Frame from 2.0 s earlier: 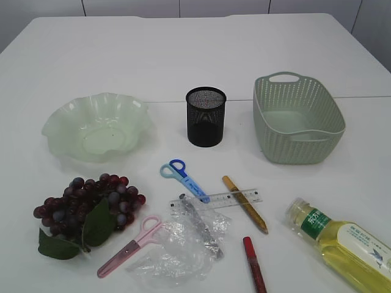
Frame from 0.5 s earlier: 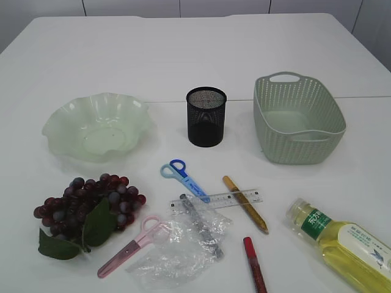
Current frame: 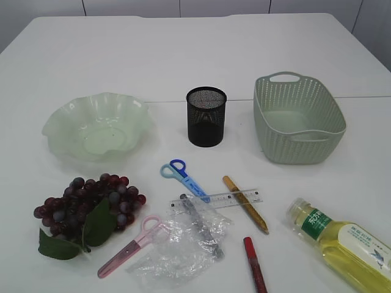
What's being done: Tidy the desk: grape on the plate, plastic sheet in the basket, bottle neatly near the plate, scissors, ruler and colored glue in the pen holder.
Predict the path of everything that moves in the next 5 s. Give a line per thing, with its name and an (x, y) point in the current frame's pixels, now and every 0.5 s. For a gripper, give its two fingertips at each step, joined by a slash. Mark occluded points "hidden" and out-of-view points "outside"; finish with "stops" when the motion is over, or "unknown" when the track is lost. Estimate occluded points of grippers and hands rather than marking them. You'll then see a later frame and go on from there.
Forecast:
bunch of dark red grapes: (89, 214) (89, 214) (89, 214) (89, 214) (87, 215) (85, 216) (60, 180) (58, 100) (73, 57) (73, 96) (96, 125)
robot's left gripper: outside outside (14, 168)/(45, 168) (45, 193)/(80, 194) (63, 207)/(93, 210) (68, 213)/(75, 214) (50, 168)/(57, 168) (5, 39)/(12, 40) (62, 37)/(69, 38) (66, 83)/(72, 84) (53, 88)/(86, 93)
robot's right gripper: outside outside outside (383, 144)/outside (384, 145)/outside (381, 145)/outside (381, 145)/outside (381, 145)/outside (382, 145)/outside (390, 155)/outside (390, 156)/outside

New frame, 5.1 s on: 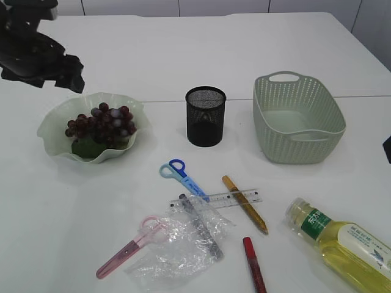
clear crumpled plastic sheet: (181, 244) (181, 244) (181, 244) (181, 244) (182, 242) (185, 240) (188, 237) (186, 231) (208, 188) (276, 109) (326, 86)
robot's left gripper: (48, 81)/(82, 86) outside/(26, 108) outside outside outside outside outside outside stops
robot's right gripper: (390, 156)/outside (383, 152)/outside (303, 217)/(341, 195) (189, 287)/(227, 249) (134, 253)/(172, 222) (156, 252)/(190, 220) (183, 246)/(189, 239) (190, 219)/(190, 219) (221, 133)/(221, 133) (328, 52)/(328, 52) (365, 38)/(365, 38)

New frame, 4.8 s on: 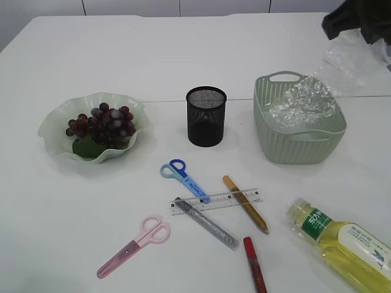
clear crumpled plastic sheet: (330, 82) (320, 90) (310, 98) (300, 106) (298, 107) (299, 108) stops
robot's left gripper: outside outside outside outside outside/(4, 165) outside/(5, 169) outside/(4, 172) stops
robot's right gripper: (369, 37)/(369, 37) (327, 69)/(327, 69) (299, 98)/(299, 98) (283, 107)/(298, 101) (278, 94)/(307, 85) (272, 100)/(306, 90) (291, 91)/(327, 82) (347, 152)/(388, 139) outside outside outside

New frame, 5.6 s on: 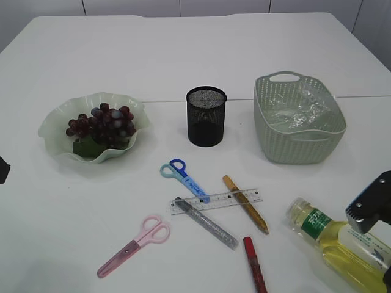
bottle of yellow tea: (351, 250) (350, 250) (347, 250) (343, 246) (330, 230) (317, 214) (295, 151) (284, 131) (281, 116) (277, 106) (258, 92)
robot's left gripper: outside/(2, 173) outside/(2, 173) outside/(2, 172) outside/(2, 172) outside/(1, 172) outside/(5, 167) (52, 150)/(70, 150) (107, 130)/(110, 124) (184, 116)/(185, 103) (199, 83)/(201, 60) (239, 100)/(246, 81)
robot's right gripper: outside outside outside outside (370, 290)/outside outside/(359, 283) (282, 230)/(295, 210) (268, 220)/(276, 198) (262, 209)/(269, 186) (256, 196)/(261, 175) (239, 163)/(246, 151)

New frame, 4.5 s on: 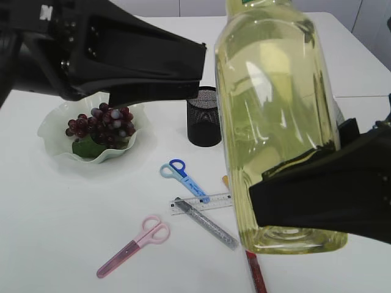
bottle of yellow tea: (278, 107) (258, 93) (239, 79) (211, 81) (202, 69) (202, 66) (202, 76) (192, 71) (161, 36) (92, 34) (65, 64)
robot's left gripper: (198, 84)/(201, 61) (239, 100)/(246, 81) (235, 99)/(240, 82) (229, 102)/(233, 88) (229, 78)/(231, 60) (230, 75)/(232, 55) (229, 82)/(230, 67) (225, 81)/(225, 76) (183, 36)/(178, 26) (116, 44)/(116, 44) (78, 67)/(84, 72)
robot's right gripper: (257, 198)/(261, 177) (239, 163)/(247, 151) (208, 160)/(219, 149) (171, 174)/(187, 161) (164, 155)/(181, 146) (163, 152)/(181, 144) (165, 159)/(183, 150) (159, 174)/(183, 159) (167, 190)/(192, 165) (199, 225)/(223, 191) (260, 249)/(292, 226)

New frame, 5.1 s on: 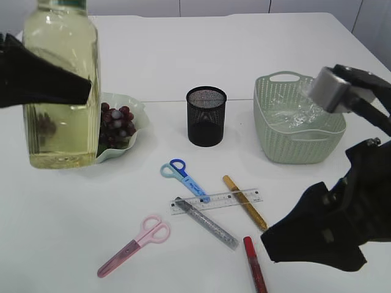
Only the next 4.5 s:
bottle of yellow tea: (62, 70) (55, 92) (44, 111) (49, 110) (47, 94) (30, 101) (22, 108) (32, 88) (44, 86) (74, 95)
robot's left gripper: (78, 80)/(85, 86) (64, 103)/(81, 112) (50, 117)/(69, 128) (54, 118)/(73, 125) (55, 107)/(74, 111) (36, 113)/(56, 120) (15, 128)/(39, 139) (36, 103)/(62, 112) (44, 92)/(72, 98) (79, 105)/(103, 112)
robot's right gripper: (269, 251)/(301, 227) (287, 271)/(318, 243) (291, 279)/(322, 249) (293, 279)/(323, 249) (299, 278)/(328, 247) (300, 278)/(329, 247) (298, 274)/(328, 244) (298, 274)/(328, 243) (298, 274)/(328, 243) (308, 282)/(336, 249)

